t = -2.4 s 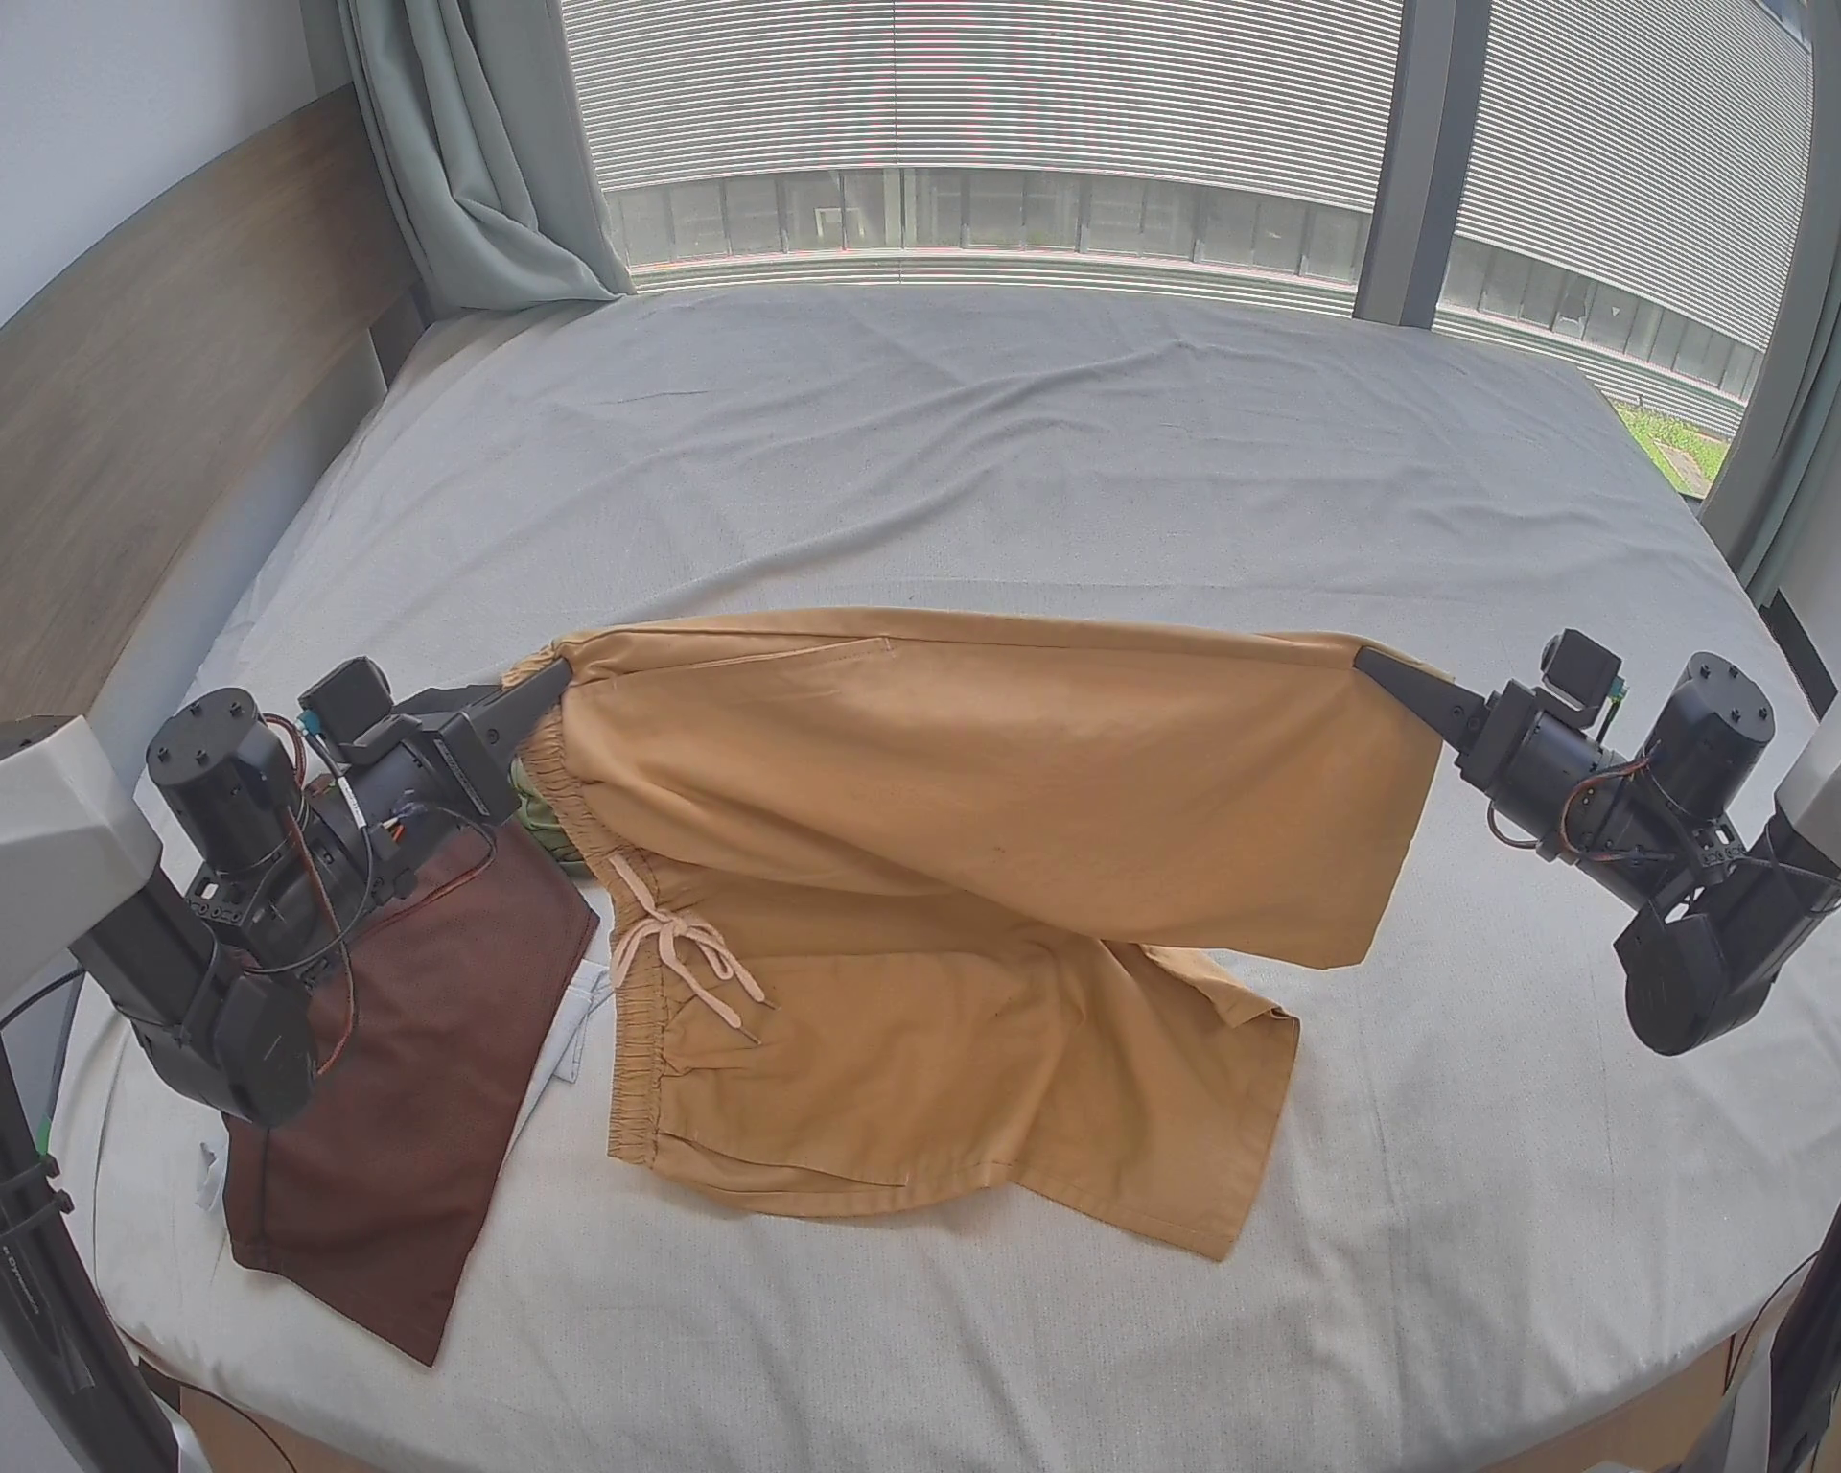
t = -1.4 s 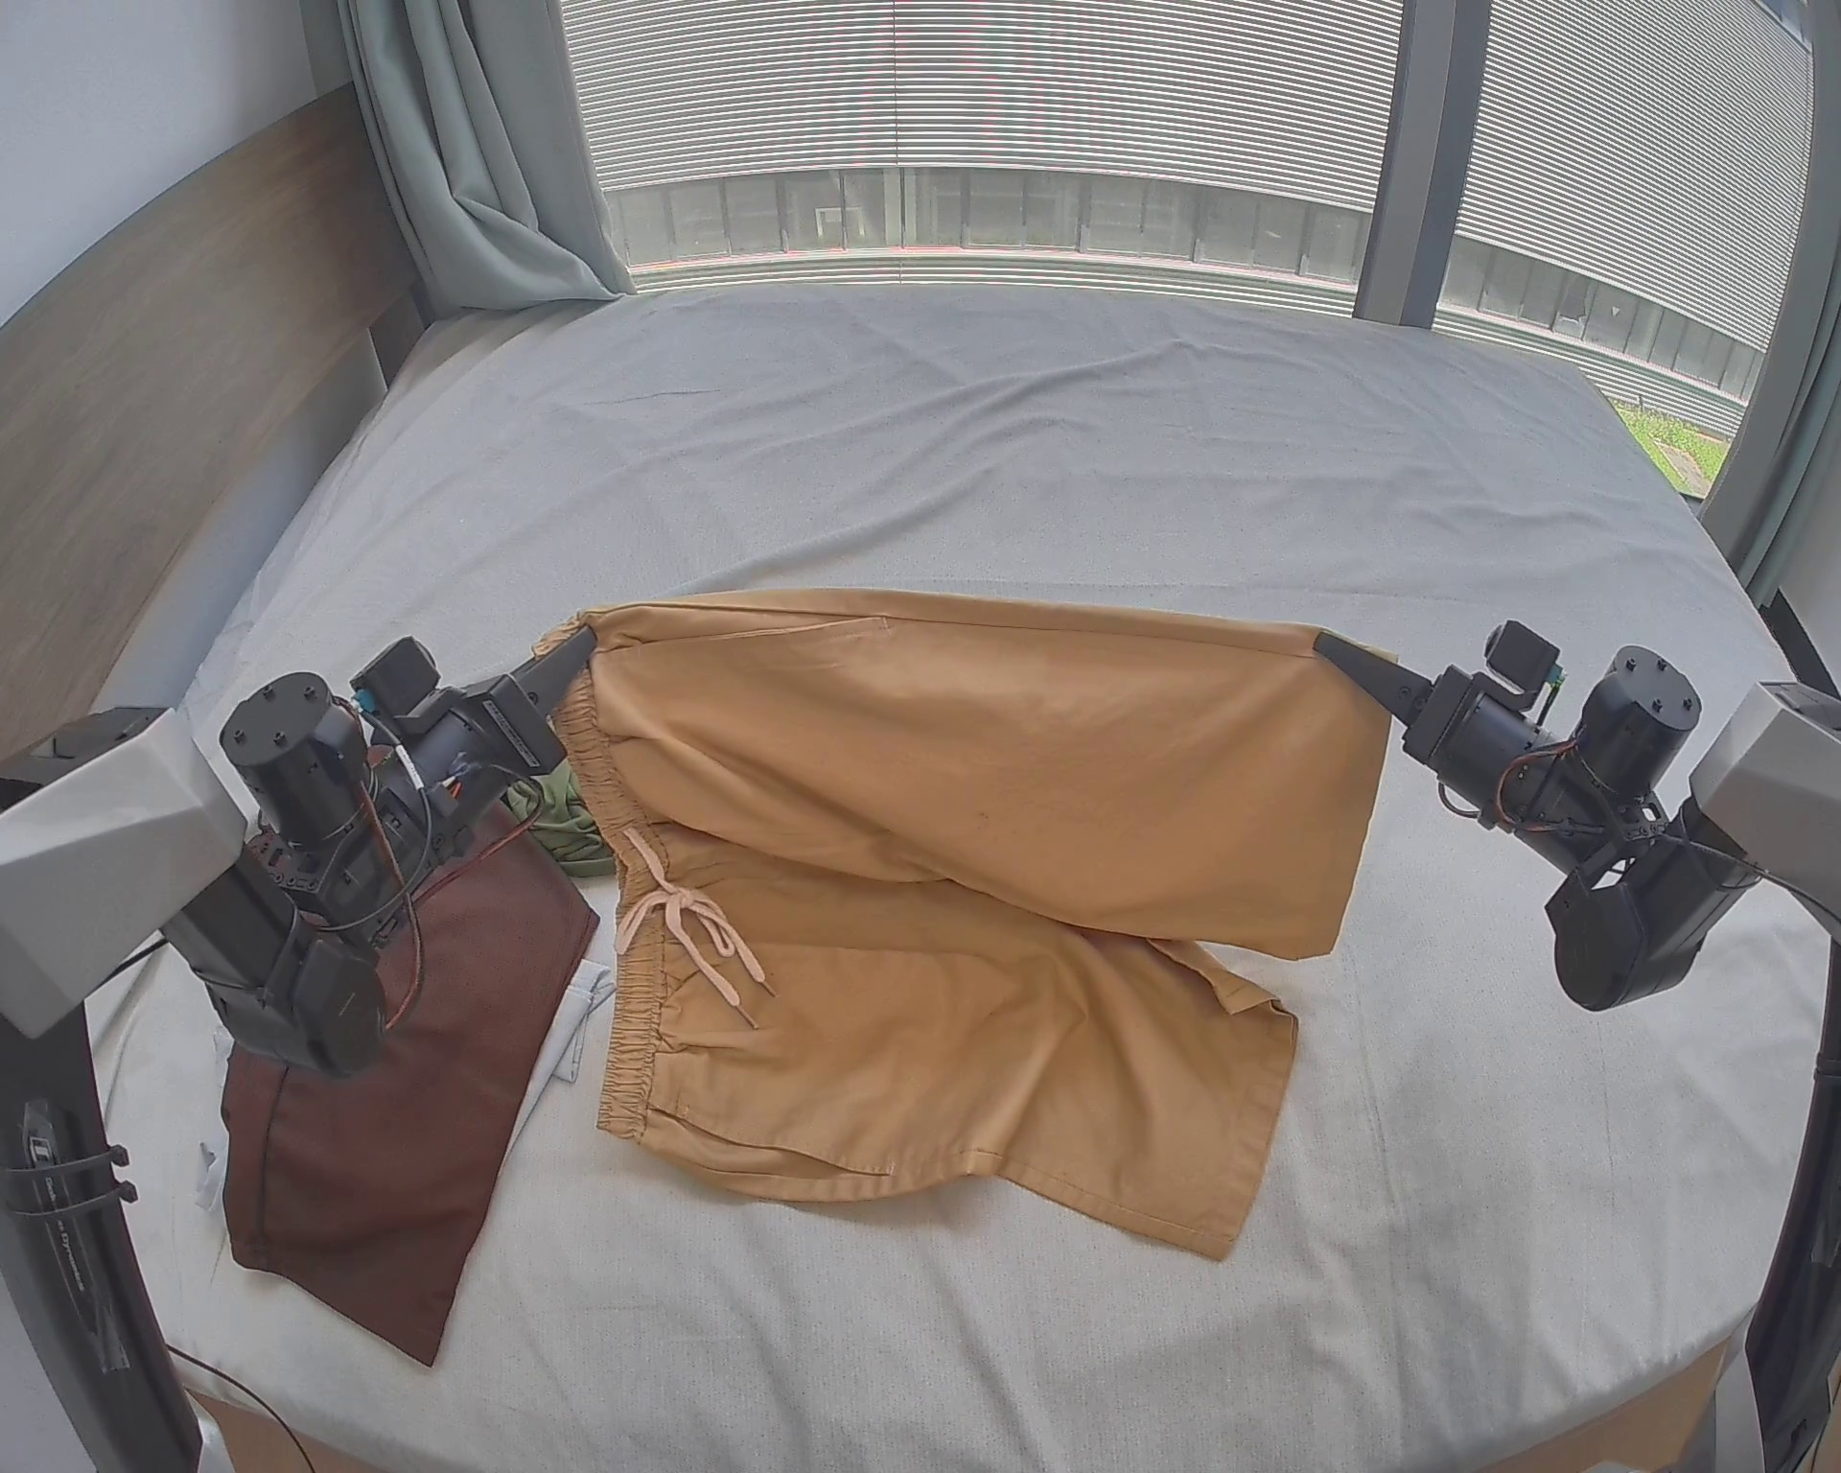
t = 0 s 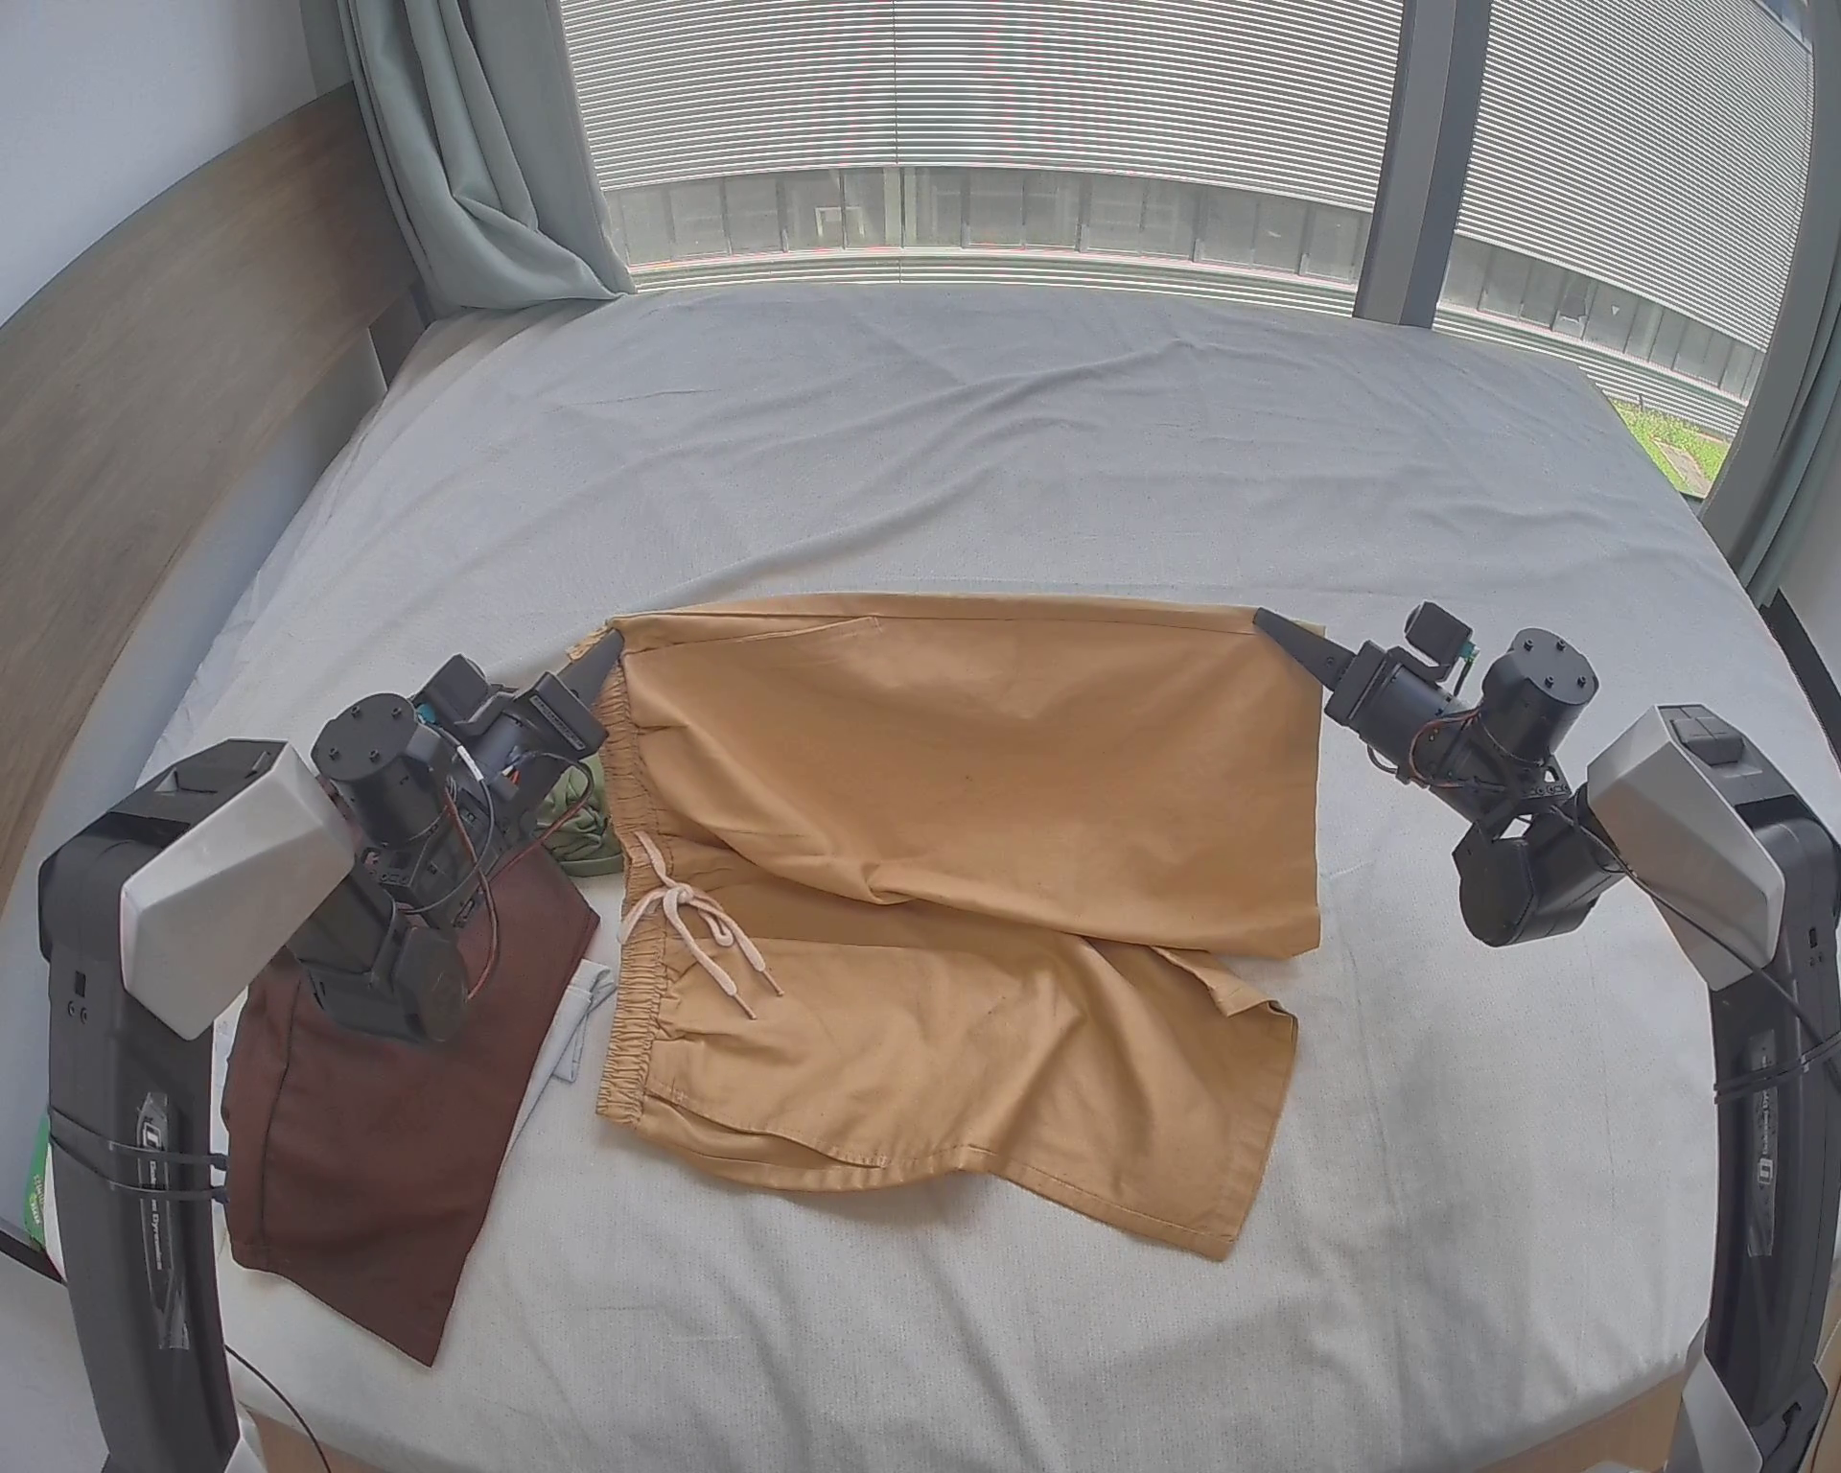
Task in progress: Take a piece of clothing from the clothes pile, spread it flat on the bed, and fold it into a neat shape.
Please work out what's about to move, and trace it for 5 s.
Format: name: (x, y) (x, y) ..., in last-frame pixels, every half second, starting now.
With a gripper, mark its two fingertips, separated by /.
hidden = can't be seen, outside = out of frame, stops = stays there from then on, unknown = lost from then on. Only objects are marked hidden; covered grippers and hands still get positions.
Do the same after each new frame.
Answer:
tan drawstring shorts: (952, 889) (949, 898) (949, 935) stops
robot's left gripper: (614, 646)/(617, 644) (618, 659)/(622, 657) (611, 695)/(668, 647) (595, 748)/(660, 702) (552, 766)/(623, 720) (498, 789)/(568, 773) (474, 858)/(548, 898) (484, 927)/(565, 980) (501, 957)/(581, 1012) (507, 962)/(587, 1016) (517, 969)/(596, 1021)
robot's right gripper: (1262, 614)/(1264, 615) (1245, 613)/(1247, 614) (1228, 613)/(1266, 634) (1242, 658)/(1280, 675) (1256, 703)/(1299, 712) (1268, 761)/(1308, 758) (1265, 829)/(1315, 787) (1266, 896)/(1328, 845) (1247, 967)/(1314, 917) (1215, 996)/(1282, 944) (1199, 1005)/(1267, 951)

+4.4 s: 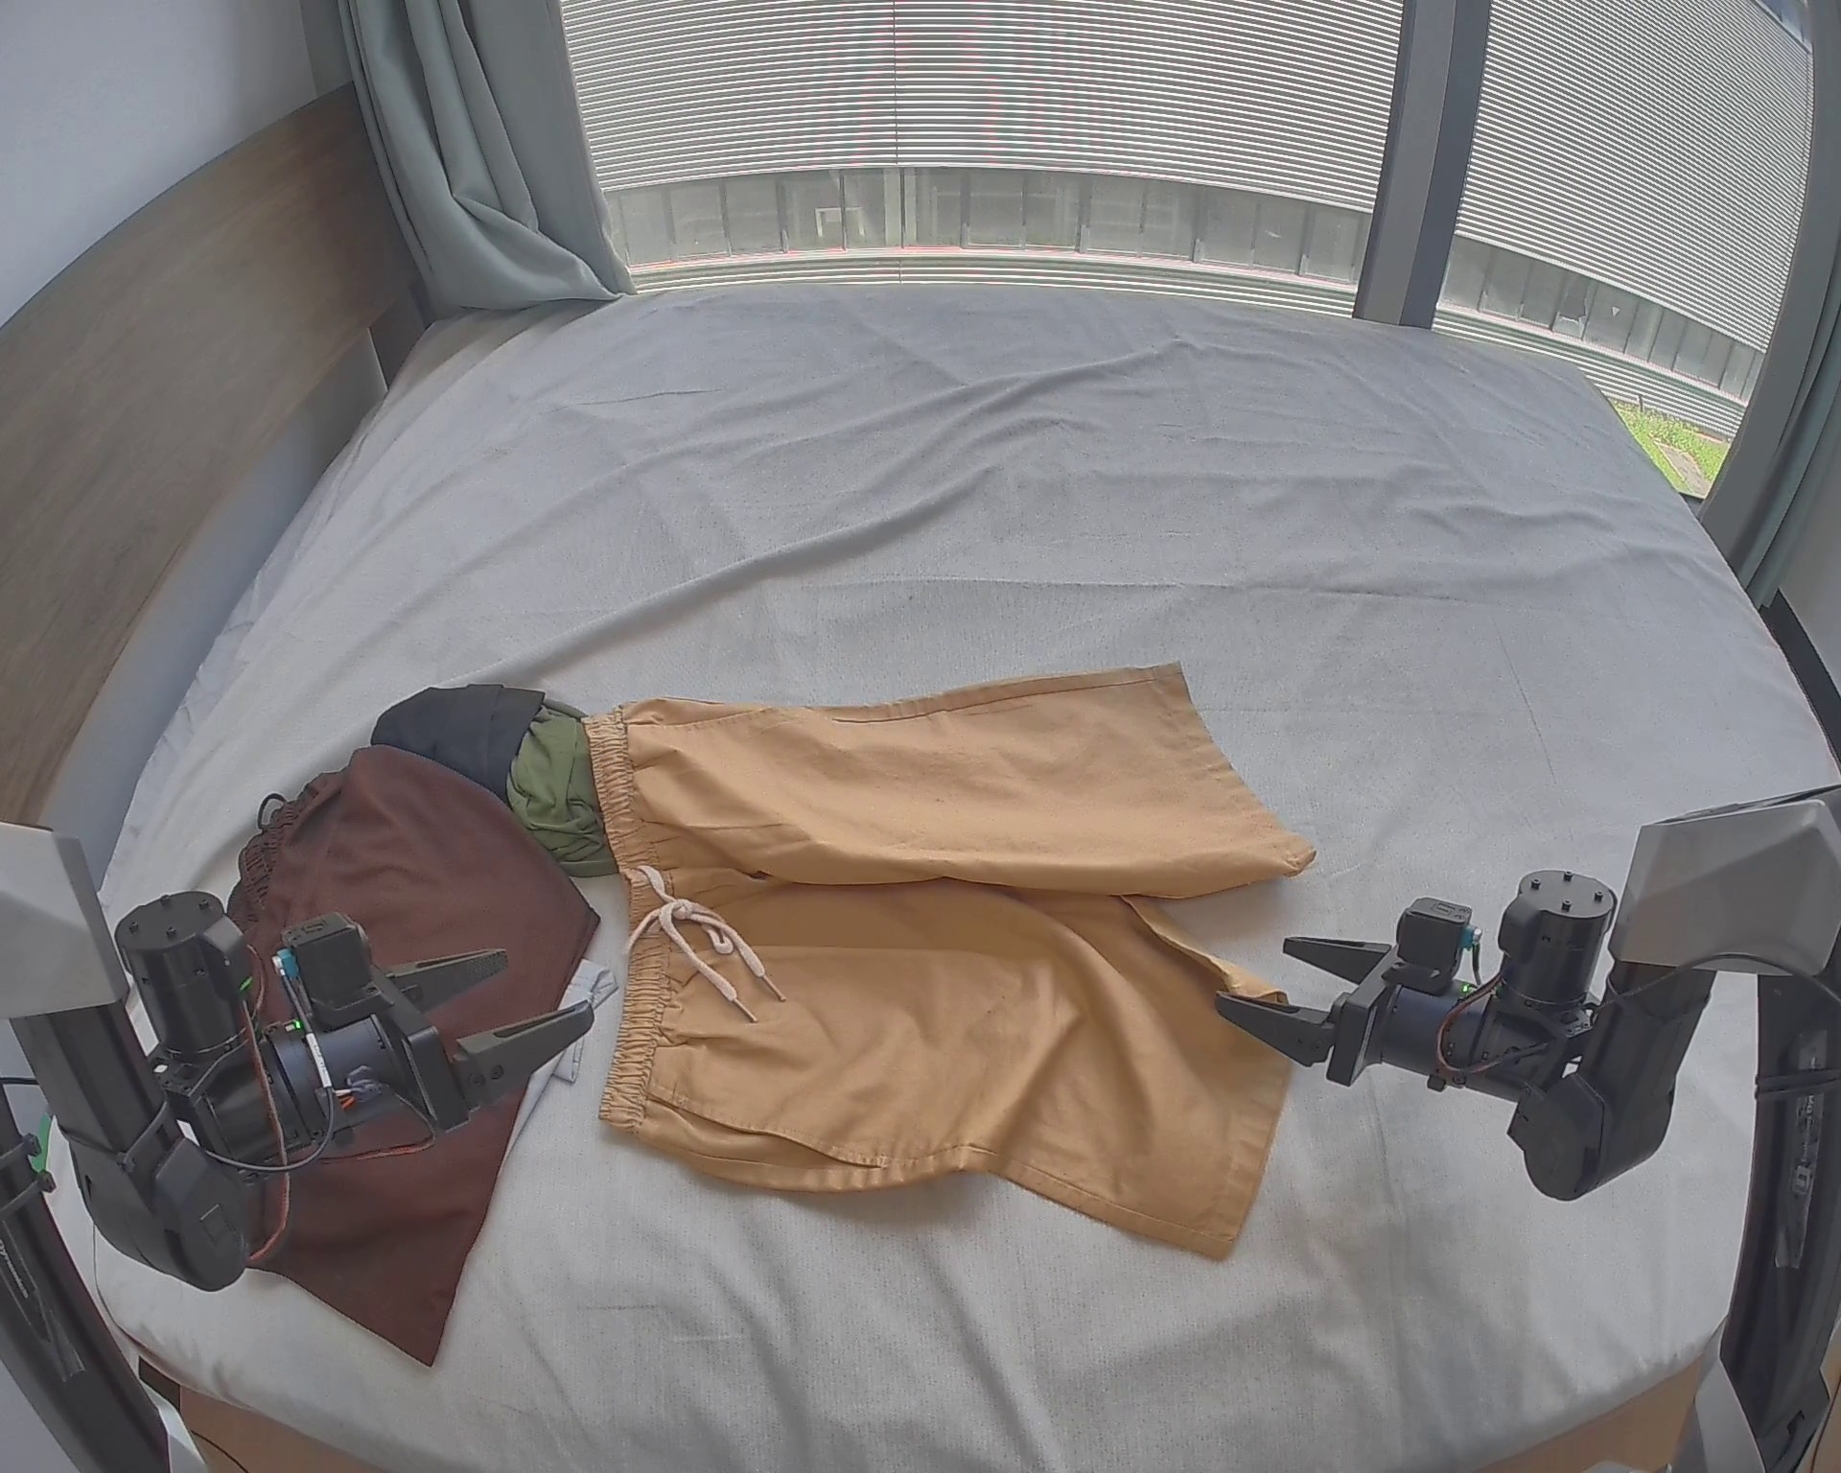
robot's left gripper: (507, 961)/(586, 1015) (512, 967)/(591, 1019) (523, 972)/(602, 1025) (525, 974)/(603, 1026) (525, 976)/(604, 1028) (525, 977)/(603, 1029) (524, 981)/(603, 1032) (529, 1000)/(602, 1052) (544, 1033)/(617, 1078) (553, 1048)/(624, 1080) (568, 1065)/(638, 1077)
robot's right gripper: (1221, 994)/(1288, 941) (1201, 1004)/(1268, 949) (1230, 961)/(1248, 947) (1267, 933)/(1272, 930) (1289, 914)/(1294, 911) (1258, 924)/(1327, 889) (1272, 932)/(1340, 877) (1244, 994)/(1308, 922) (1233, 995)/(1298, 918) stops

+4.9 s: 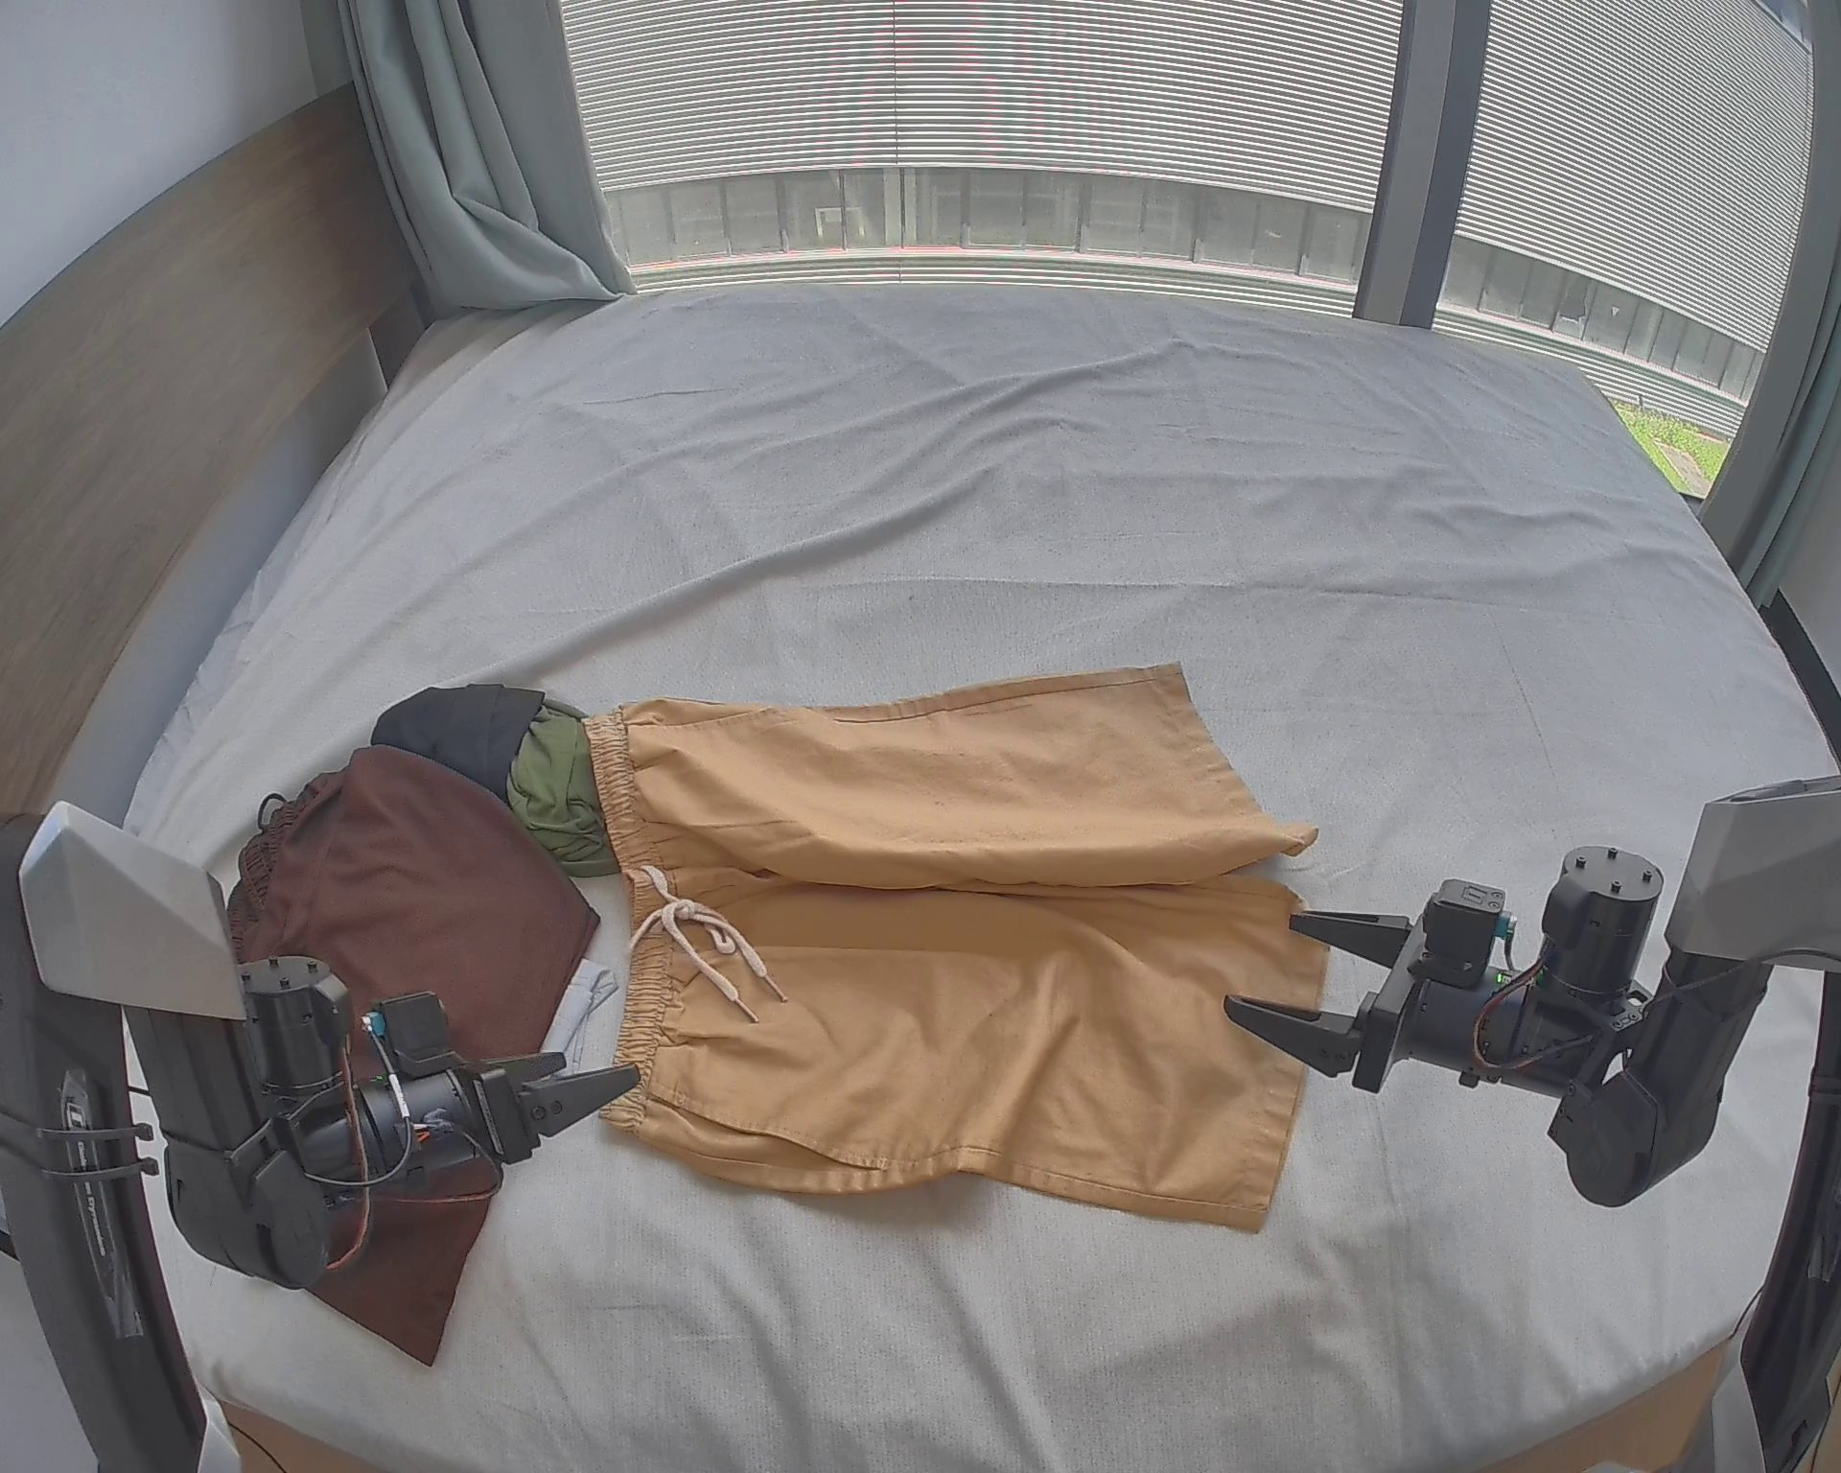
robot's left gripper: (564, 1060)/(634, 1075) (588, 1089)/(659, 1082) (614, 1108)/(689, 1101) (654, 1104)/(660, 1104) stops
robot's right gripper: (1230, 996)/(1294, 917) (1229, 995)/(1294, 917) (1229, 995)/(1294, 917) (1232, 1020)/(1295, 942) (1236, 1156)/(1297, 1084) (1241, 1225)/(1303, 1160) (1229, 1249)/(1290, 1190) (1193, 1253)/(1254, 1207) (1216, 1213)/(1220, 1210) (1212, 1221)/(1235, 1204) (1217, 1205)/(1258, 1177)

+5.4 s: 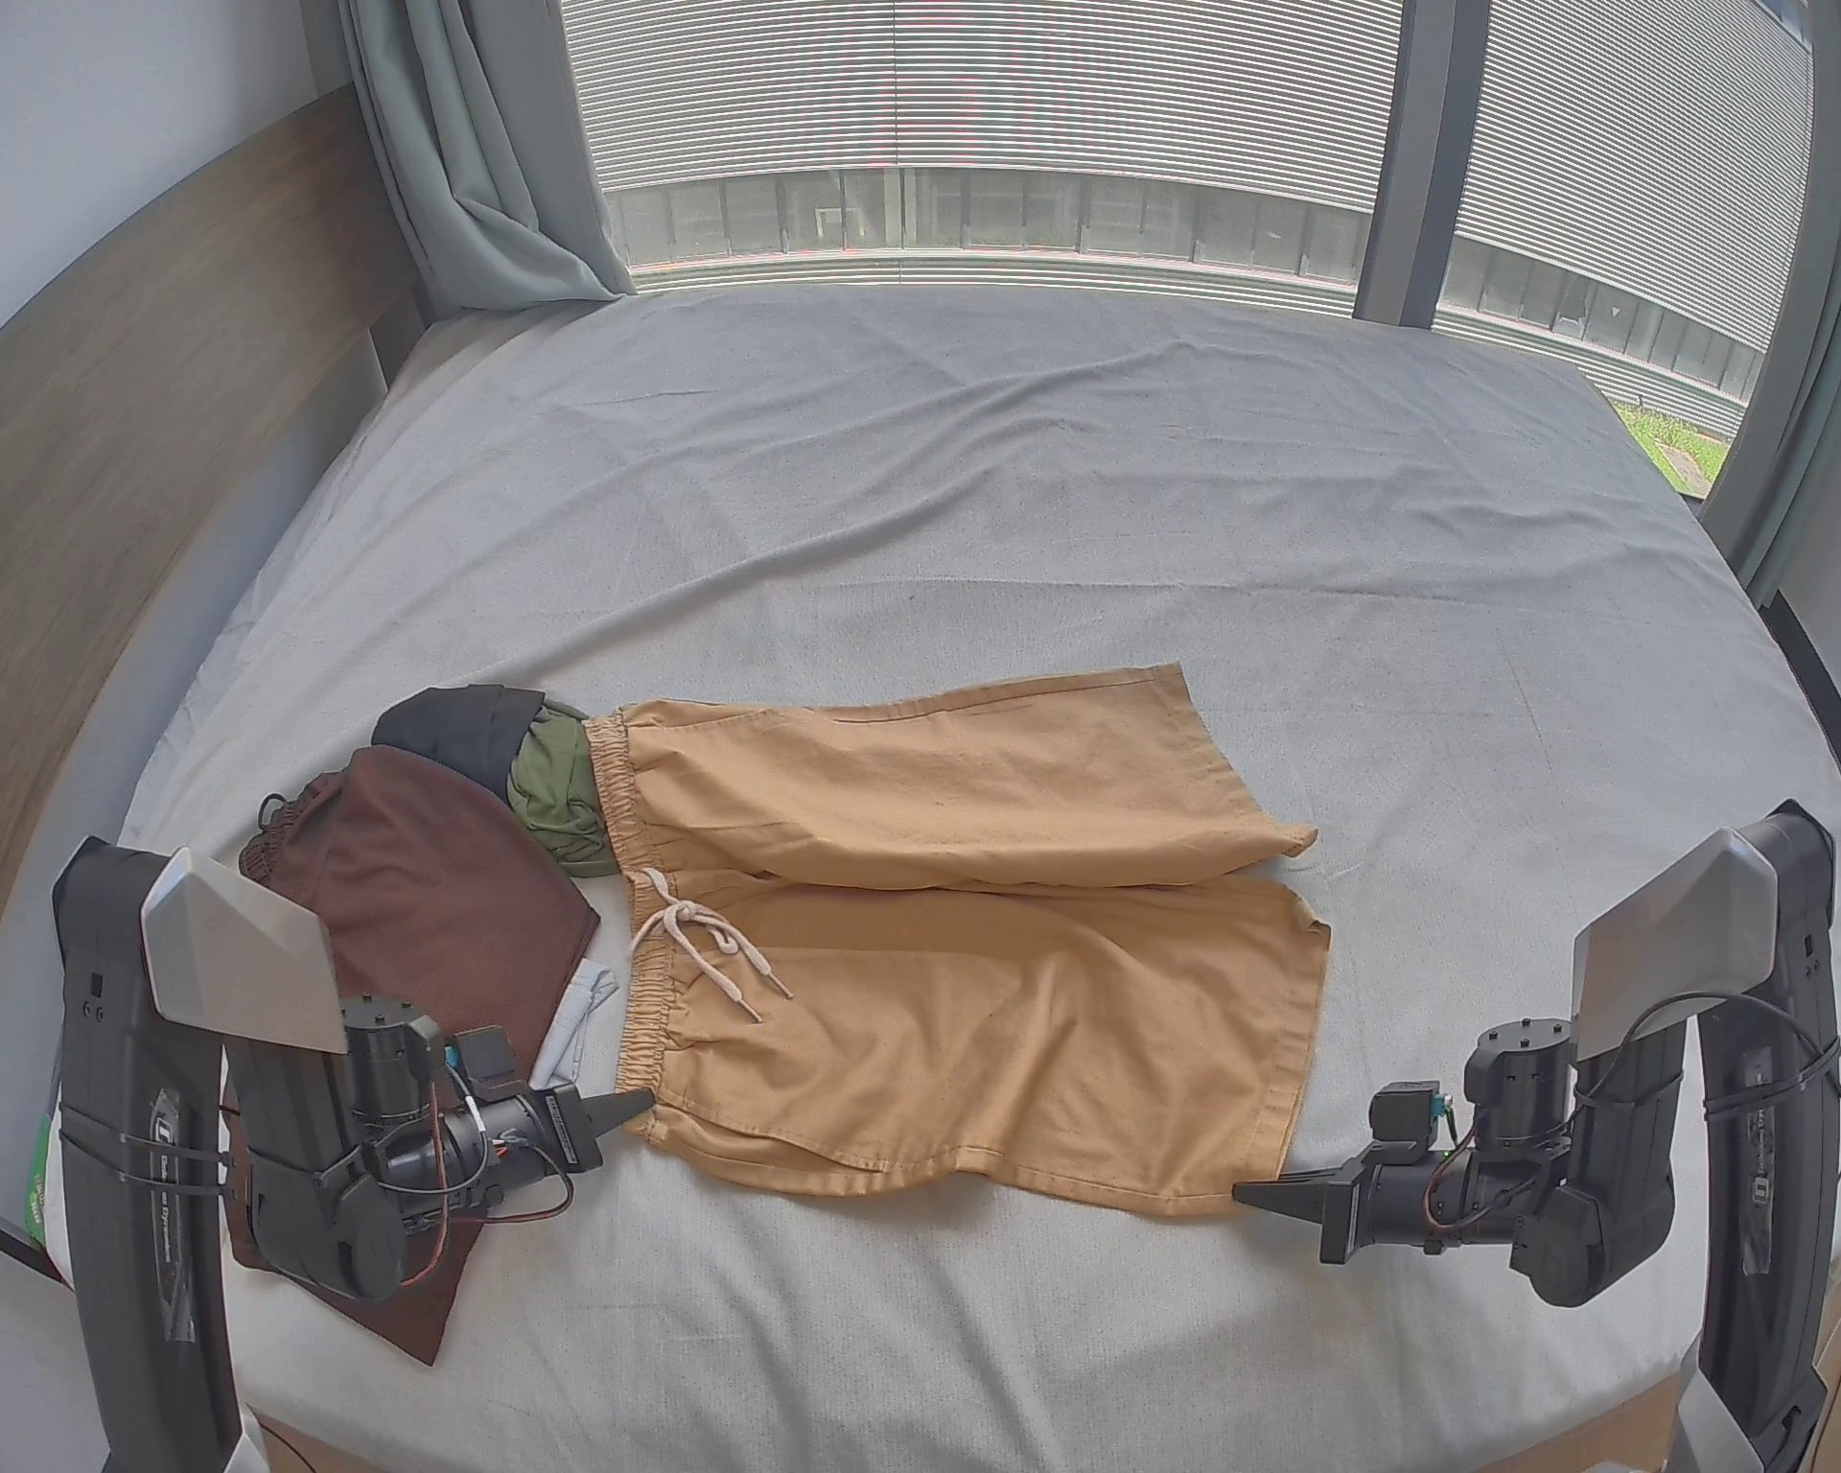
tan drawstring shorts: (958, 938) (955, 955) (953, 979) (950, 1003) (949, 1016) (946, 1027) (943, 1037) (942, 1041) (941, 1044) (941, 1041) (935, 1021)
robot's left gripper: (644, 1099)/(649, 1098) (618, 1123)/(623, 1123) (597, 1164)/(602, 1165) (583, 1195)/(588, 1197) (578, 1215)/(583, 1217) (578, 1226)/(583, 1228) (577, 1257)/(582, 1260) (576, 1271)/(580, 1275) (578, 1268)/(582, 1272) (578, 1243)/(582, 1247) (574, 1159)/(578, 1161)
robot's right gripper: (1238, 1186)/(1241, 1184) (1268, 1214)/(1271, 1211) (1299, 1232)/(1303, 1229) (1313, 1249)/(1316, 1246) (1315, 1253)/(1319, 1250) (1317, 1246)/(1321, 1242) (1317, 1271)/(1320, 1268) (1326, 1274)/(1329, 1270) (1327, 1237)/(1330, 1234) (1328, 1218)/(1331, 1214) (1339, 1124)/(1342, 1120)

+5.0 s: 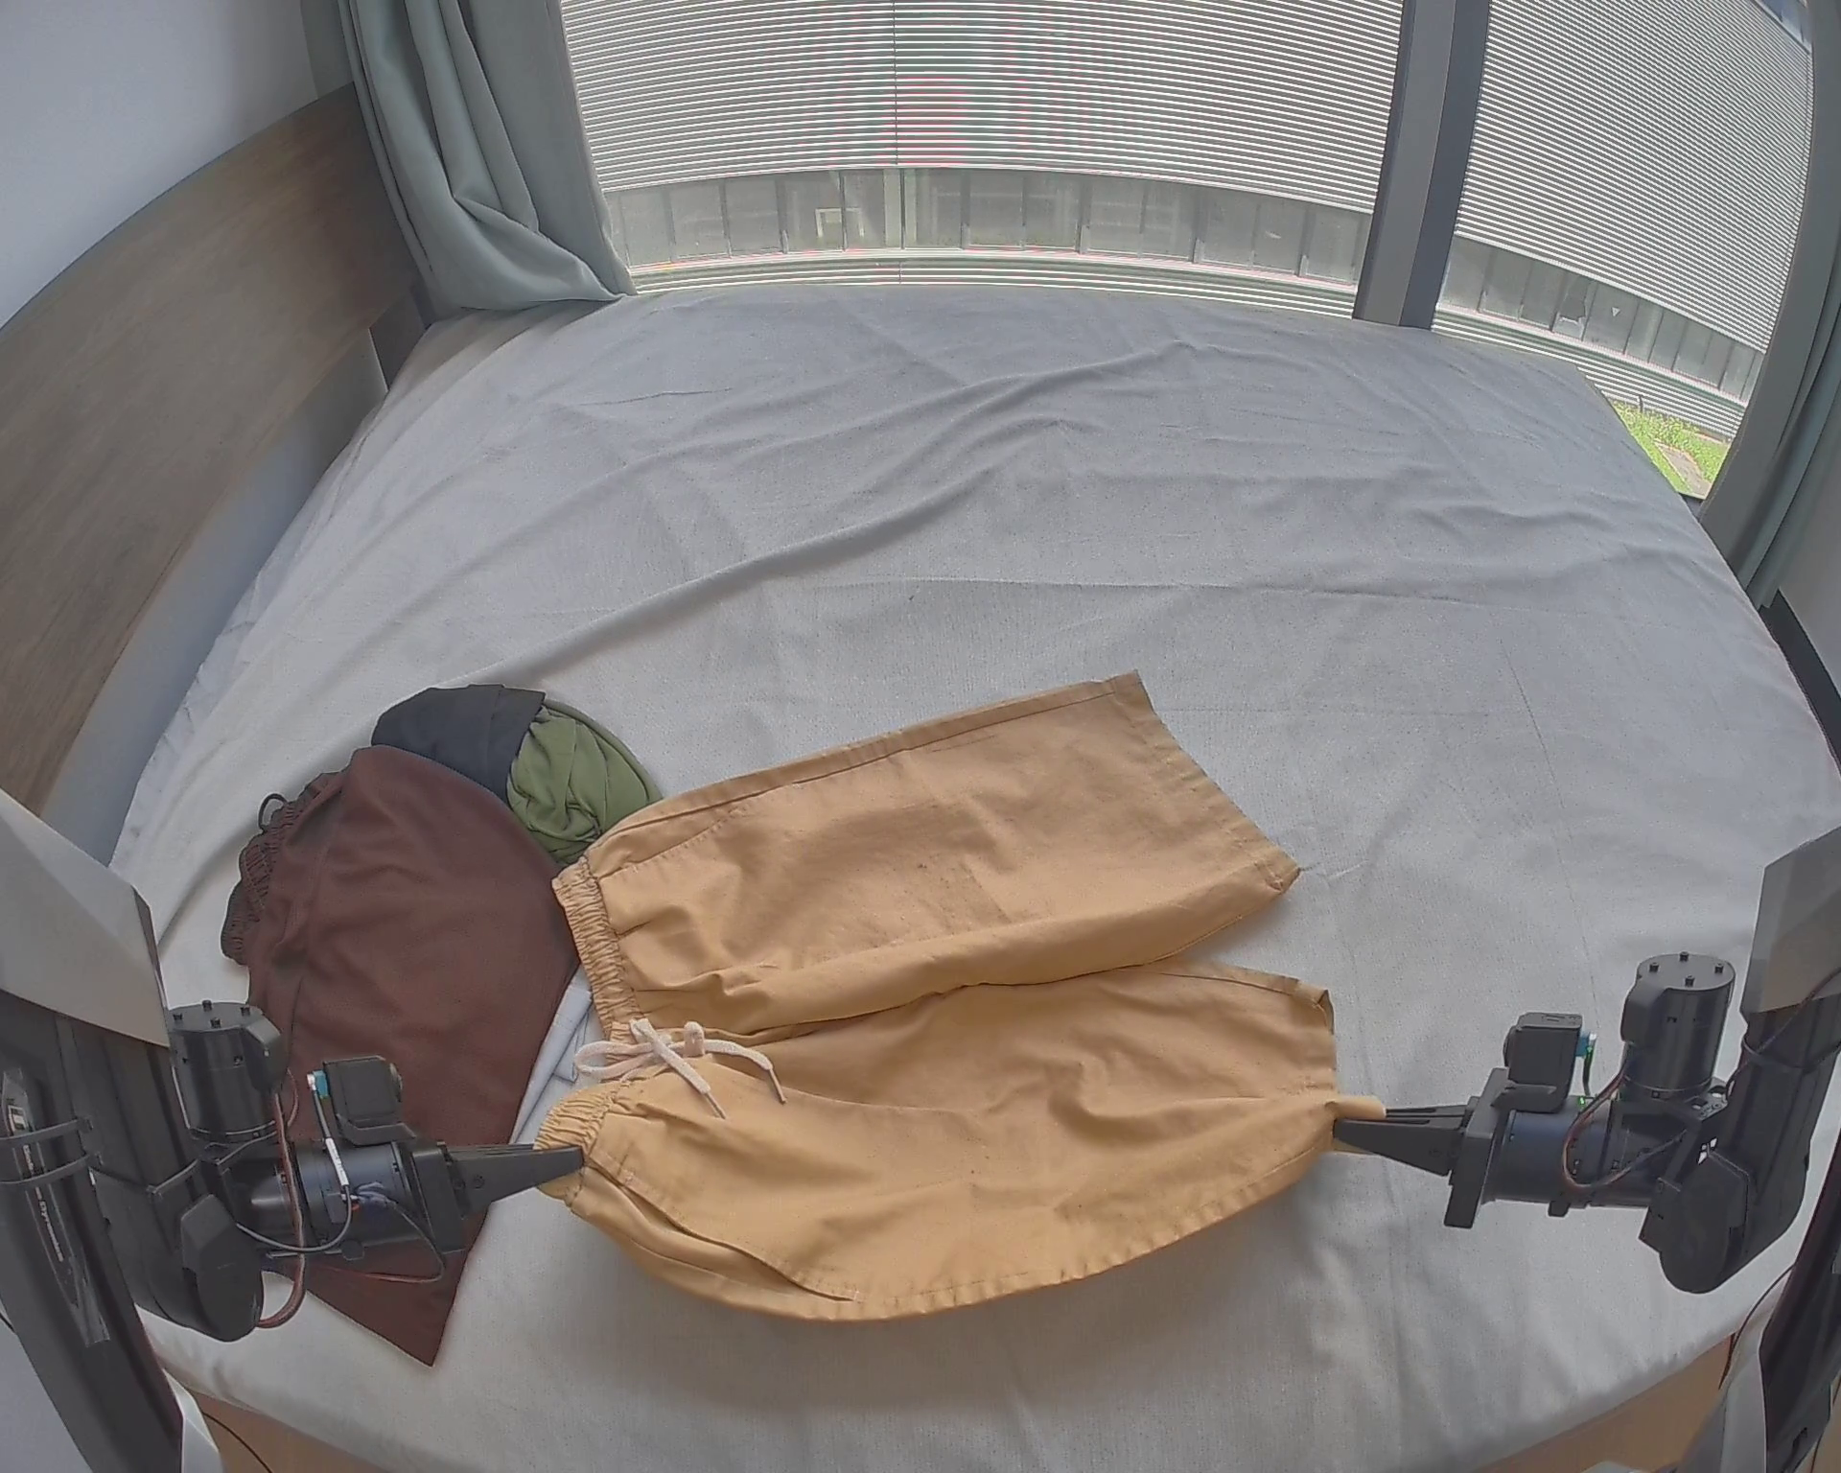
tan drawstring shorts: (935, 1021) (929, 993) (932, 964) (935, 935) (941, 906) (941, 887) (940, 870) stops
robot's left gripper: (574, 1159)/(578, 1161) (567, 1105)/(571, 1107) (560, 1062)/(562, 1063) (545, 1026)/(548, 1027) (534, 999)/(538, 999) (537, 969)/(541, 968) (538, 949)/(543, 948) (535, 910)/(539, 908) (541, 895)/(545, 892) (556, 891)/(560, 888) (568, 888)/(572, 885)
robot's right gripper: (1339, 1124)/(1342, 1120) (1353, 1061)/(1356, 1058) (1346, 994)/(1348, 991) (1335, 926)/(1338, 923) (1319, 854)/(1322, 852) (1305, 749)/(1308, 748) (1275, 657)/(1278, 656) (1241, 621)/(1243, 622) (1215, 604)/(1217, 604) (1192, 632)/(1195, 632) (1179, 643)/(1181, 643)

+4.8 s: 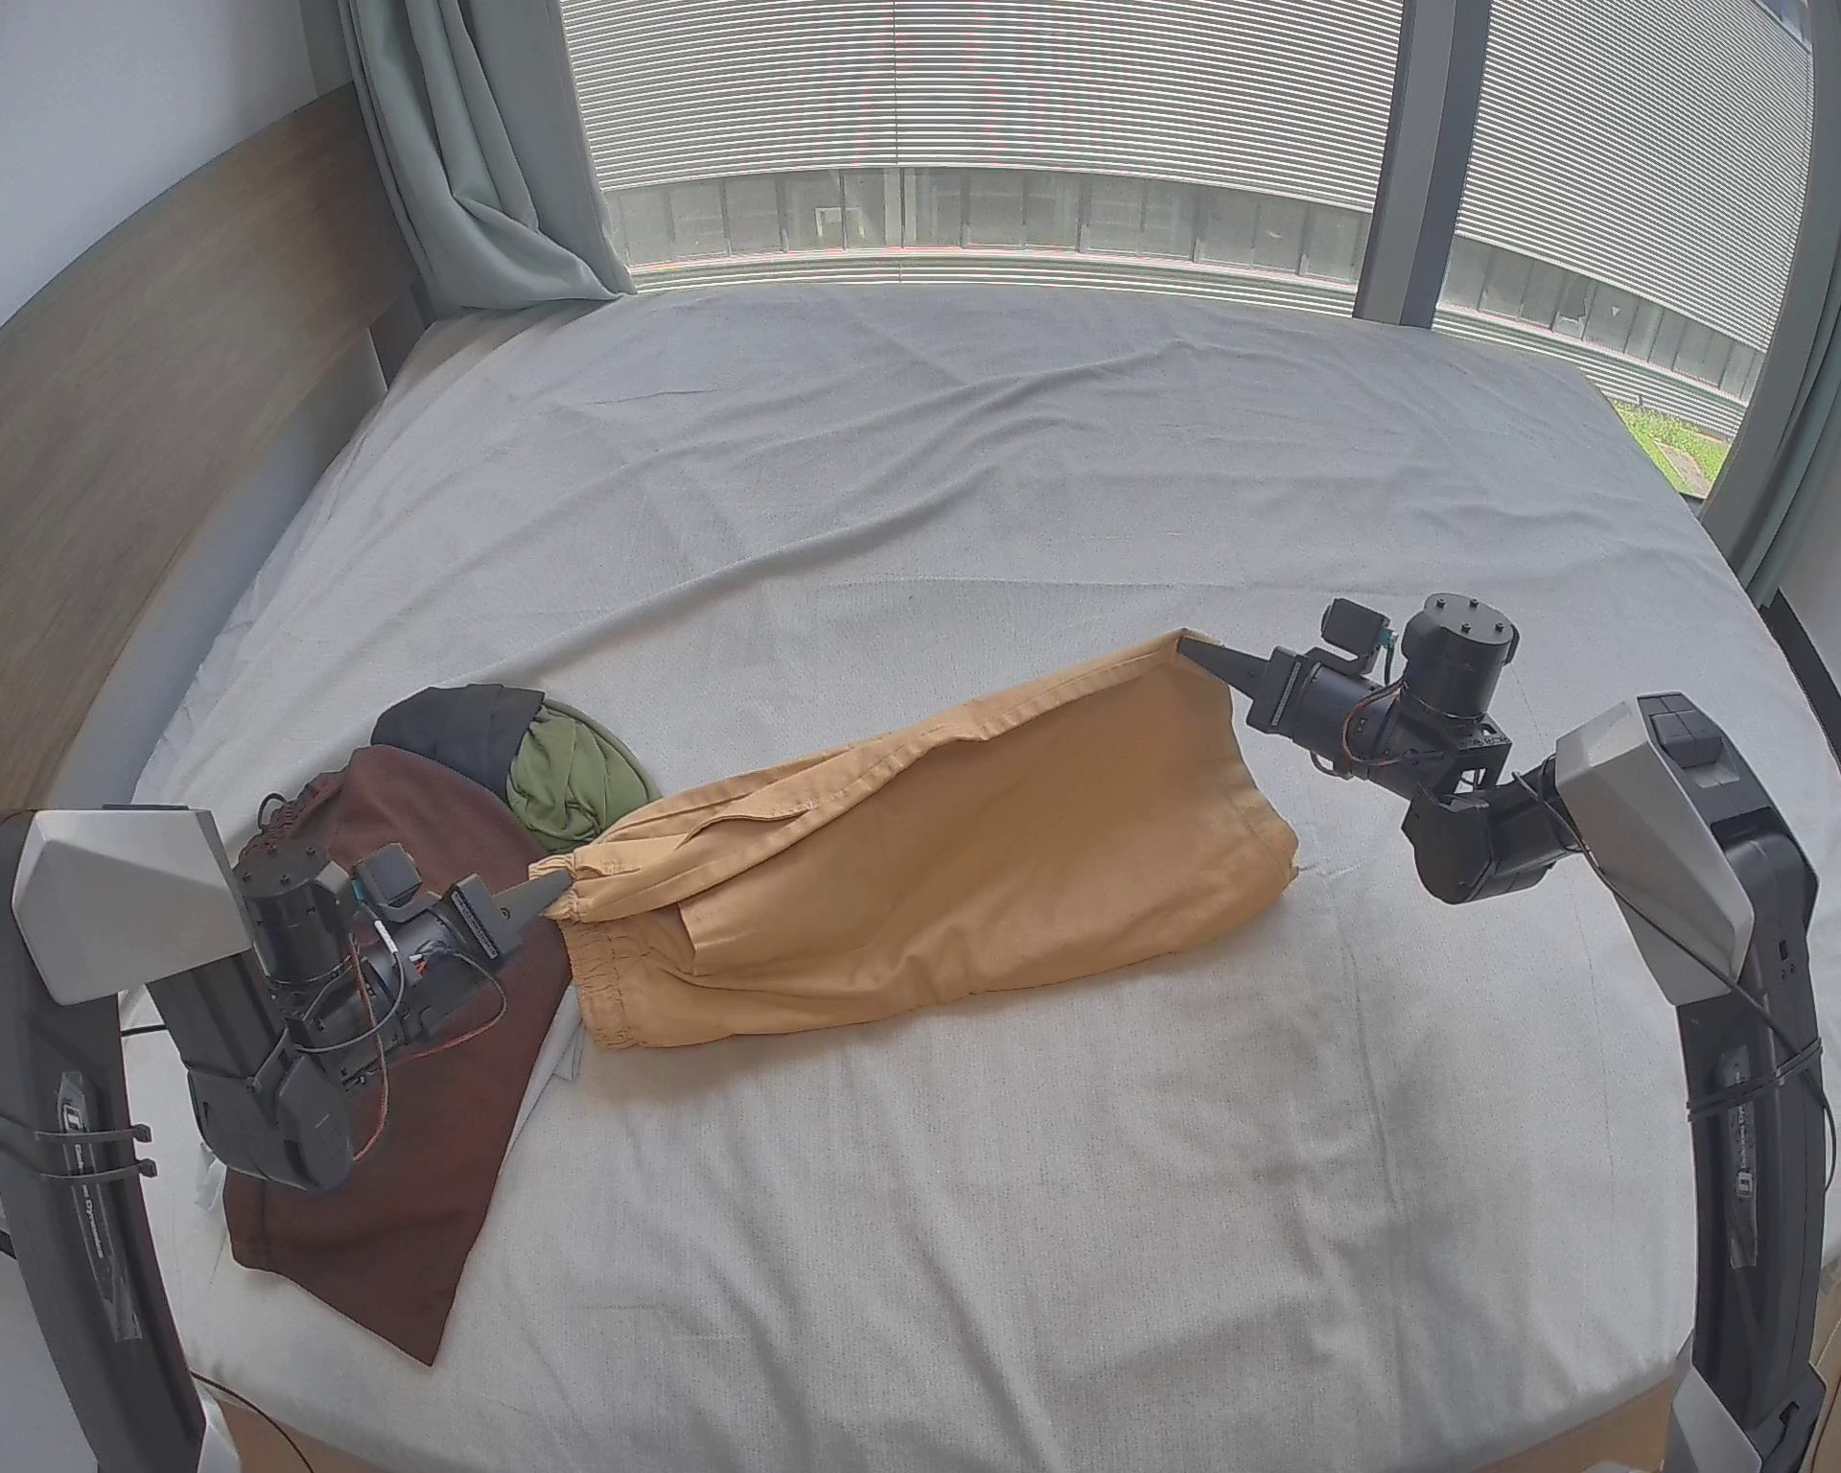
robot's left gripper: (563, 885)/(567, 881) (571, 893)/(575, 889) (533, 884)/(584, 829) (523, 856)/(574, 799) (541, 852)/(595, 798) (564, 873)/(632, 838) (572, 893)/(653, 879) stops
robot's right gripper: (1185, 641)/(1187, 642) (1171, 653)/(1174, 654) (1148, 633)/(1202, 643) (1134, 642)/(1192, 652) (1140, 730)/(1201, 728) (1150, 834)/(1212, 829) (1168, 839)/(1230, 839) (1155, 904)/(1220, 902) (1135, 950)/(1200, 948) (1085, 938)/(1151, 946) (1012, 909)/(1079, 923)

